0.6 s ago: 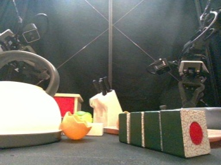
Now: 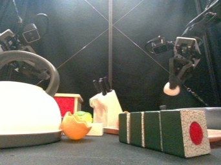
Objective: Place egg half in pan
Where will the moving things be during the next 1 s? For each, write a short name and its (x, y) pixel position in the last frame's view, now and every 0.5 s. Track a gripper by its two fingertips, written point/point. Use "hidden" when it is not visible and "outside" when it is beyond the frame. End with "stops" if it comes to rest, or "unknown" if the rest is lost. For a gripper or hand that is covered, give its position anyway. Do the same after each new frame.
pale egg half: (172, 89) (146, 93) (146, 105)
right gripper: (172, 88)/(174, 87) (144, 92)/(151, 95) (144, 105)/(151, 108)

